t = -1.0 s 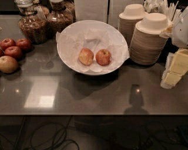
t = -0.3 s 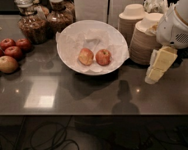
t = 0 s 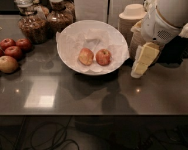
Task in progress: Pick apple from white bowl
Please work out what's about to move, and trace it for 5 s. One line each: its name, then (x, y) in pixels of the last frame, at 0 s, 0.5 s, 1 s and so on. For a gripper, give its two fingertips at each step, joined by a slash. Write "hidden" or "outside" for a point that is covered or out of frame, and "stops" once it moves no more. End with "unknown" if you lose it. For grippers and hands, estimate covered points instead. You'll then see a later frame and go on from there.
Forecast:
robot gripper with yellow fingers: (135, 76)/(132, 30) (130, 75)/(131, 31) (117, 70)/(120, 29) (102, 64)/(107, 27) (96, 65)/(99, 29) (91, 66)/(91, 32) (87, 68)/(86, 36) (86, 68)/(85, 39) (86, 69)/(85, 40) (87, 70)/(84, 42) (87, 69)/(85, 45)

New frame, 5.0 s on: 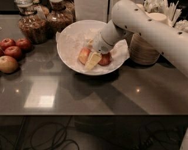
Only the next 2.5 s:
red-yellow apple: (86, 56) (86, 56) (86, 57) (86, 55) (87, 48) (88, 43)
robot gripper with yellow fingers: (87, 69)/(85, 45) (87, 68)/(85, 47) (86, 67)/(85, 48) (86, 65)/(86, 47) (87, 59)/(87, 40) (88, 55)/(88, 36)

